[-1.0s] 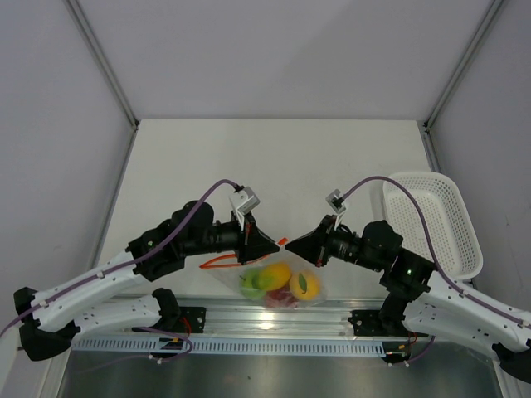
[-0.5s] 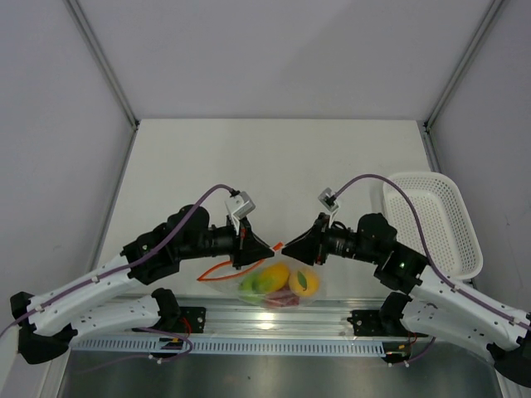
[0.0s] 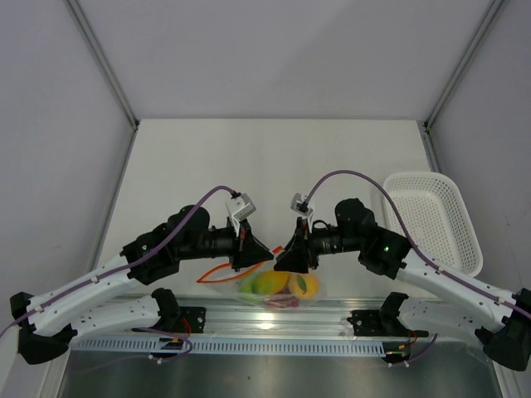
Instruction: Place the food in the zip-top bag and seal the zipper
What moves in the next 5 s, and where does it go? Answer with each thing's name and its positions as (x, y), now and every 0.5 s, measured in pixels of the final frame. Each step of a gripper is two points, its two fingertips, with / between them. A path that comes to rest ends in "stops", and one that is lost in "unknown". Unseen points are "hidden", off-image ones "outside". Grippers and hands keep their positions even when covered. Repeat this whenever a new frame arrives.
clear zip-top bag with orange zipper: (269, 280) (270, 279) (278, 275) (282, 271) (278, 264) (262, 267) (259, 272) (260, 275) (261, 275) (261, 273) (265, 265)
green apple: (253, 289) (253, 287) (260, 286) (263, 285) (258, 278) (254, 289) (254, 294) (252, 295) (254, 295) (256, 294) (254, 286)
yellow-green mango: (270, 281) (271, 279) (277, 276) (279, 274) (275, 265) (264, 264) (262, 268) (263, 269) (265, 269) (264, 269) (266, 264)
orange fruit with green leaf: (304, 284) (304, 284) (311, 281) (313, 277) (306, 263) (283, 247) (276, 249) (280, 253) (280, 252) (277, 251) (281, 247)
red grape bunch: (283, 297) (283, 296) (288, 294) (290, 290) (286, 278) (279, 272) (277, 274) (277, 279) (278, 280) (276, 279) (275, 273)
round red-orange fruit: (275, 299) (275, 299) (282, 296) (284, 292) (278, 282) (270, 285) (268, 288) (267, 290) (269, 292) (270, 293) hidden
robot's left gripper: (272, 254)/(273, 255) (271, 253)/(272, 253) (266, 252)/(266, 252) (260, 253)/(261, 254) (251, 256)/(251, 257) (244, 261)/(245, 261) (247, 263)/(247, 264) (250, 261)/(251, 261) (253, 258)/(254, 259) stops
robot's right gripper: (274, 267)/(275, 261) (276, 255)/(276, 255) (284, 248)/(284, 248) (292, 242)/(292, 242) (306, 232)/(306, 232) (294, 239)/(299, 232) (278, 226)/(284, 218) (265, 221)/(275, 221) (256, 235)/(268, 235) (252, 241)/(252, 241) (268, 235)/(268, 235)

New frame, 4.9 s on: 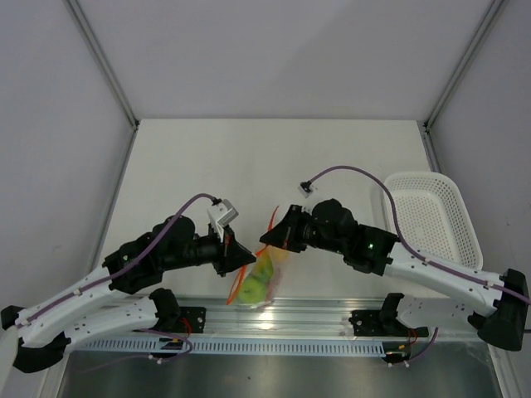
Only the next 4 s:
clear zip-top bag with orange zipper: (261, 269) (284, 249) (297, 250) (291, 249) (290, 229) (290, 224) (288, 223) stops
green apple: (251, 290) (268, 266) (275, 265) (272, 259) (272, 239) (271, 228) (269, 224) stops
yellow-green mango: (262, 267) (284, 248) (295, 250) (292, 245) (292, 224) (292, 217) stops
orange fruit with green leaf: (276, 249) (306, 240) (318, 245) (313, 243) (316, 239) (315, 235) stops
red grape bunch: (271, 276) (292, 259) (303, 263) (299, 261) (298, 249) (296, 243) (294, 239) stops
round red-orange fruit: hidden hidden (286, 269) (283, 269) (282, 258) (278, 248) stops
robot's left gripper: (255, 256)/(255, 257) (254, 257)/(254, 258) (253, 261)/(253, 261) (232, 248)/(251, 267) (207, 240)/(226, 259) (200, 245)/(218, 264) (199, 252)/(216, 269) (200, 254)/(218, 269) (223, 252)/(241, 266)
robot's right gripper: (262, 237)/(262, 237) (295, 223)/(295, 223) (307, 225)/(307, 225) (304, 221)/(304, 221) (301, 198)/(301, 198) (297, 188)/(297, 188) (293, 199)/(294, 200) (279, 182)/(299, 196) (288, 188)/(315, 194)

